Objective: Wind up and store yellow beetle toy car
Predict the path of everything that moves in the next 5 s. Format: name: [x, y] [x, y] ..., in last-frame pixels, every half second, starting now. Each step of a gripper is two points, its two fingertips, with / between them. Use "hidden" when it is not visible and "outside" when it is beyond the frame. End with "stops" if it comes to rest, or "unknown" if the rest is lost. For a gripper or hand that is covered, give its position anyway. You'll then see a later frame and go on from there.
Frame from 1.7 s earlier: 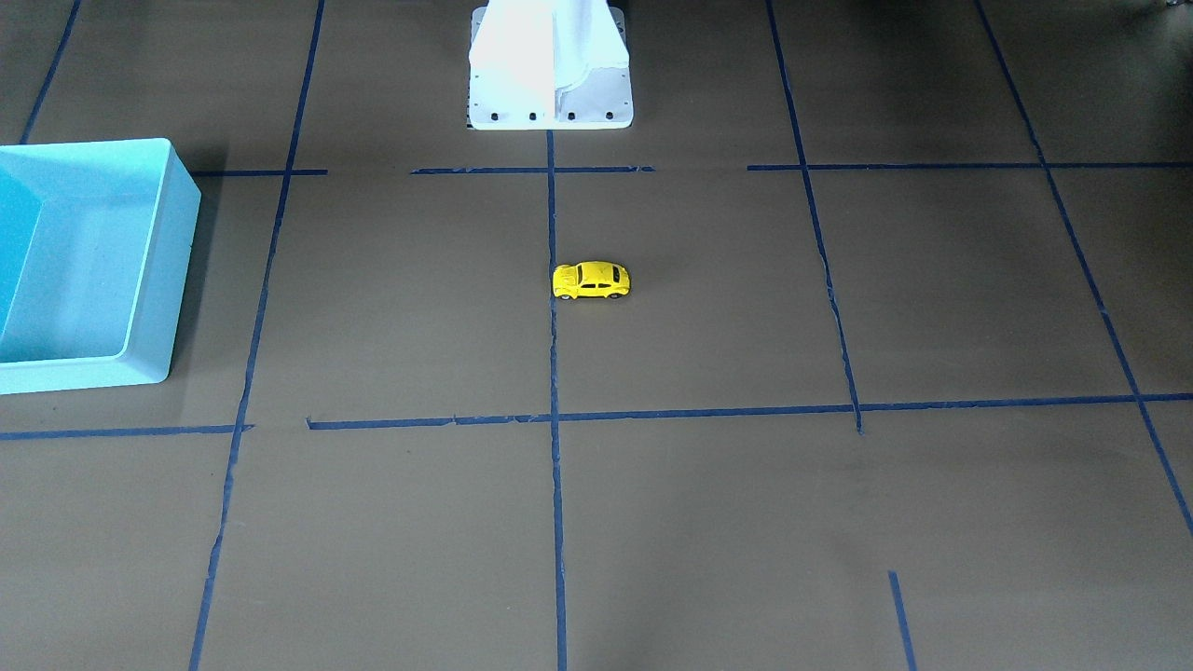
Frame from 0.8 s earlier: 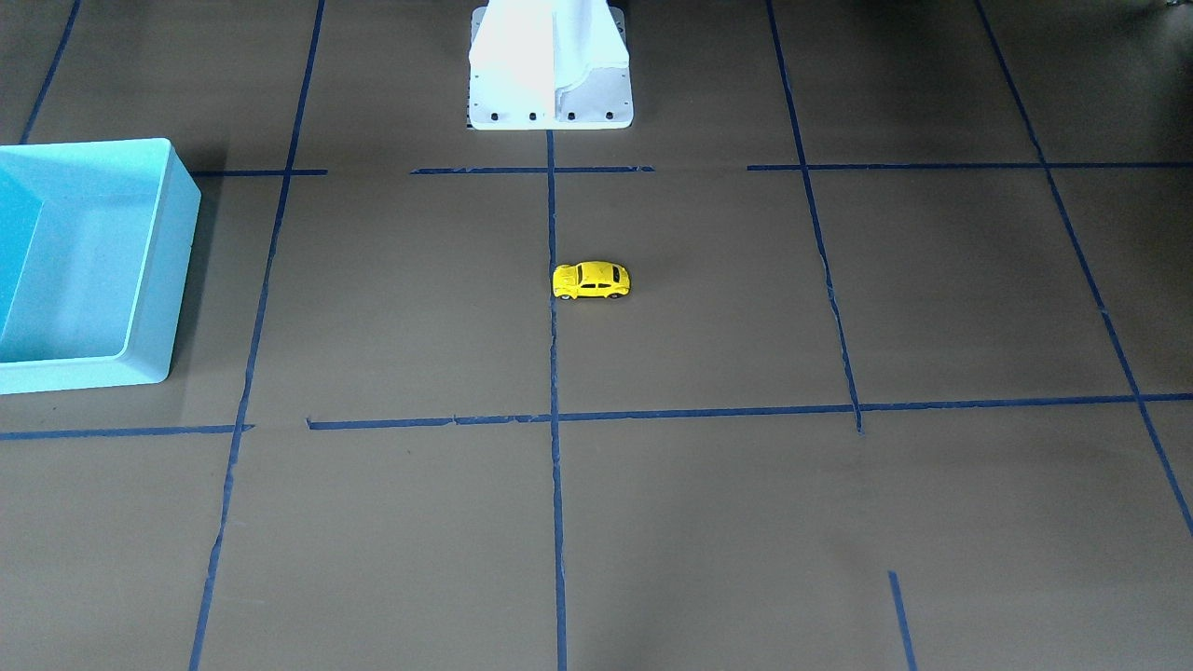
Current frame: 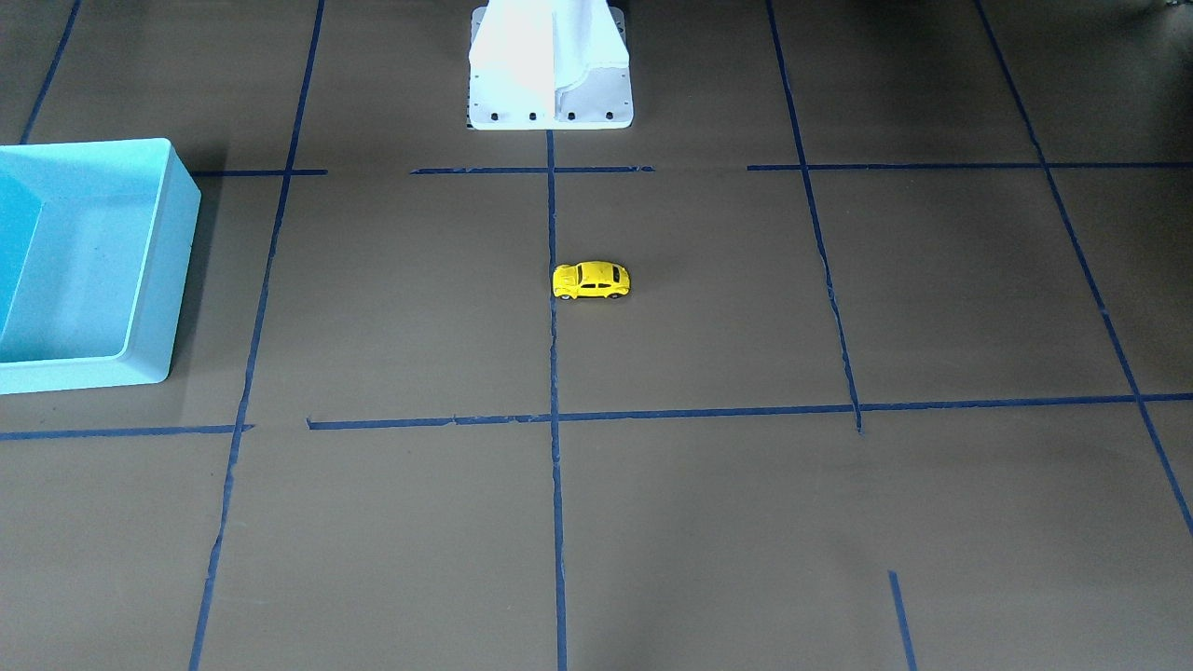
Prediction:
robot's left gripper: outside outside outside/[1134, 150] [1068, 207]/[988, 172] [889, 233]/[830, 185] [729, 227]/[704, 172] [636, 257]/[625, 201] [600, 268]/[599, 214] [591, 273]/[590, 219] [583, 288]/[581, 235] [572, 302]/[569, 249]

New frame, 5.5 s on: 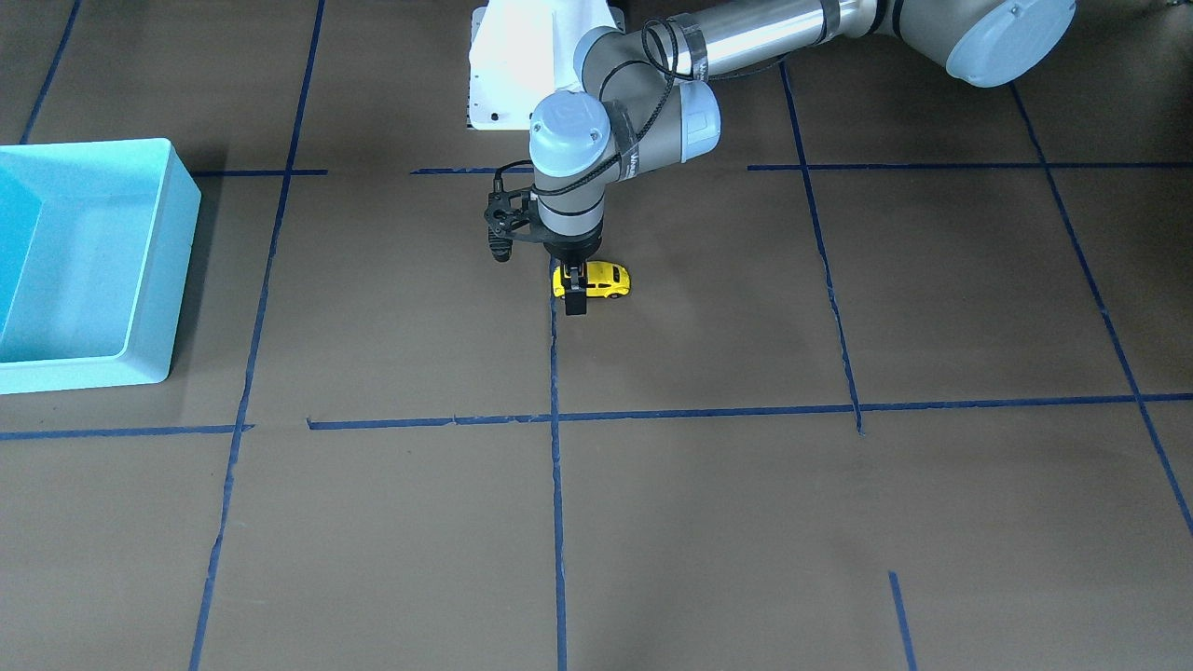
yellow beetle toy car: [591, 280] [591, 280] [592, 280] [591, 281] [589, 285] [589, 292] [606, 296] [663, 296] [720, 295] [761, 296] [764, 303]
robot's left gripper: [575, 308]/[572, 255] [574, 306]/[571, 265] [571, 297]/[569, 268] [570, 298]/[569, 268] [561, 304]/[562, 274] [561, 308]/[562, 279] [572, 309]/[573, 280] [612, 309]/[613, 280] [681, 310]/[679, 281] [760, 311]/[756, 282] [825, 328]/[810, 274]

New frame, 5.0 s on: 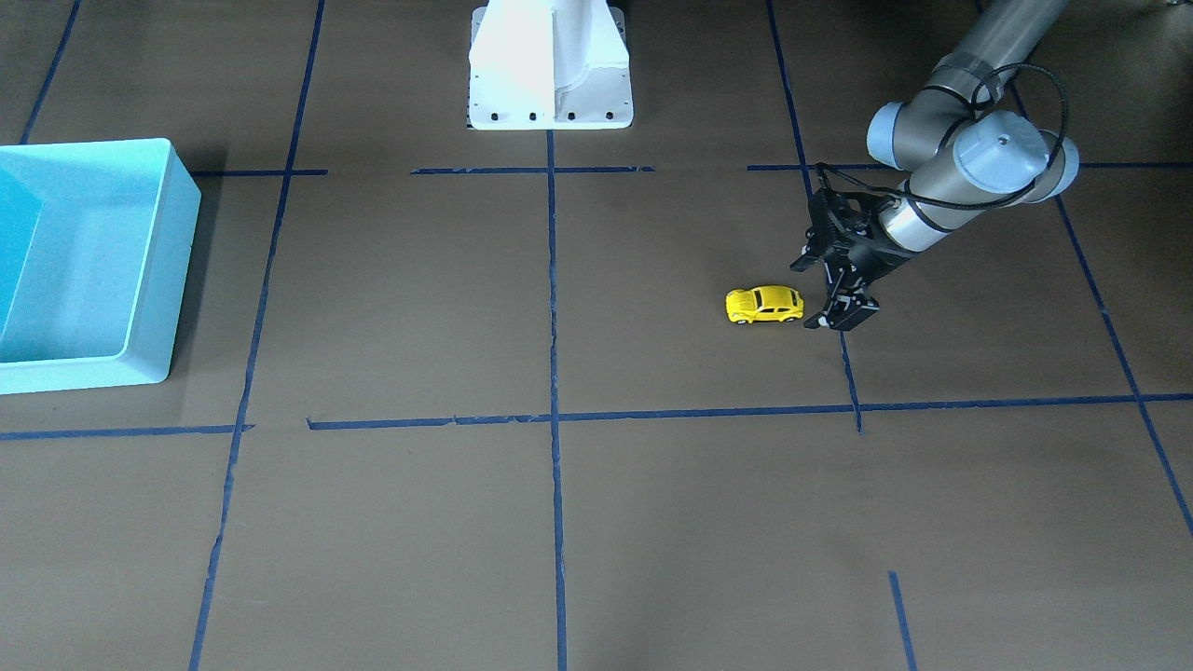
yellow beetle toy car: [764, 304] [585, 312] [406, 321] [227, 330] stops
robot's left gripper: [827, 329]/[812, 274] [843, 332]/[825, 276] [906, 327]/[875, 269] [1008, 314]/[960, 258] [1169, 286]/[1097, 247] outside outside outside outside stops
robot's right gripper: outside outside outside outside outside outside outside [35, 252]/outside [209, 253]/[161, 312] [224, 275]/[201, 335] [228, 299]/[211, 358]

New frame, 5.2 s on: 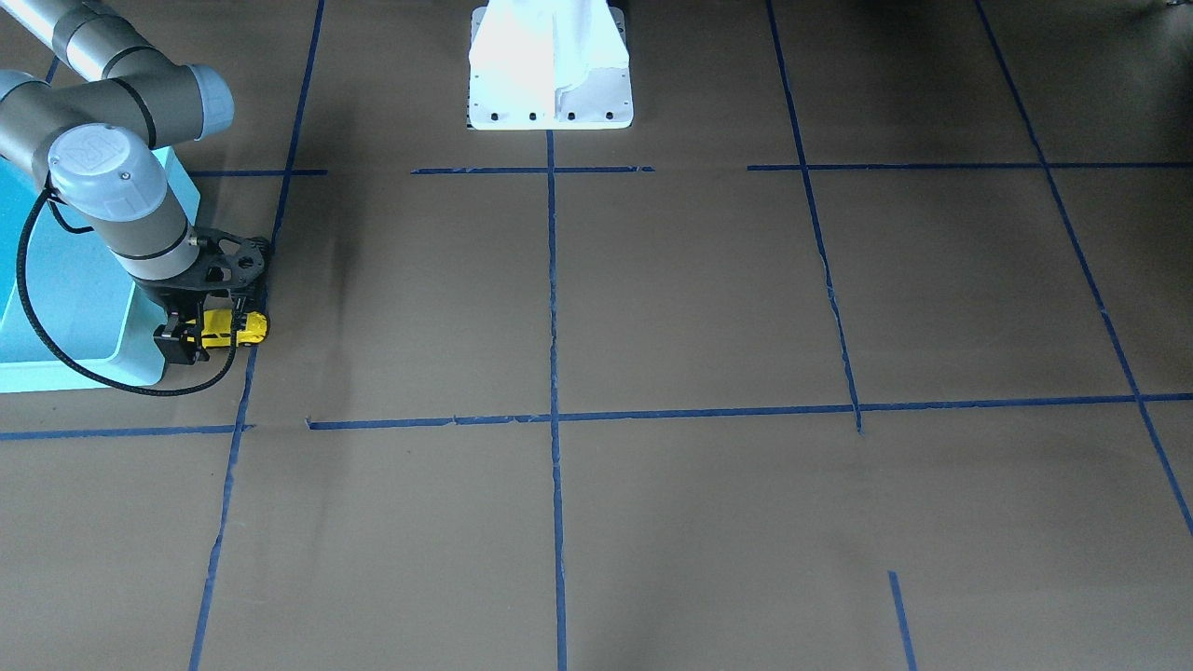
yellow beetle toy car: [224, 330] [224, 329] [222, 319] [218, 304] [196, 292] [130, 284] [64, 275] [52, 276] [72, 283] [83, 285] [88, 285]
robot's right gripper: [228, 300]/[211, 359] [229, 301]/[214, 360] [234, 310]/[221, 366] [233, 310]/[225, 342] [226, 272]/[217, 305] [139, 229]/[128, 263] [50, 243]/[40, 277] [66, 289]/[53, 320] [96, 281]/[84, 312] [103, 278]/[92, 308] [105, 264]/[87, 315]

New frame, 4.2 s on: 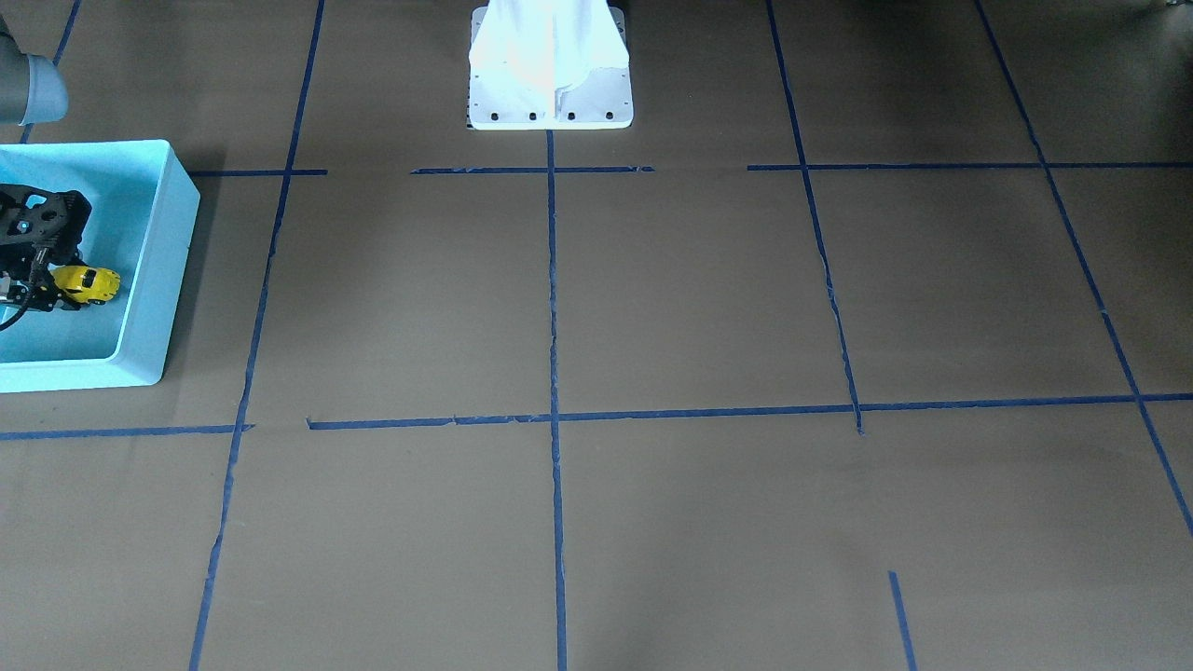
robot's right gripper: [98, 279]/[87, 310] [104, 277]/[94, 308] [104, 256]/[85, 313] [44, 205]/[6, 265] outside outside outside outside stops

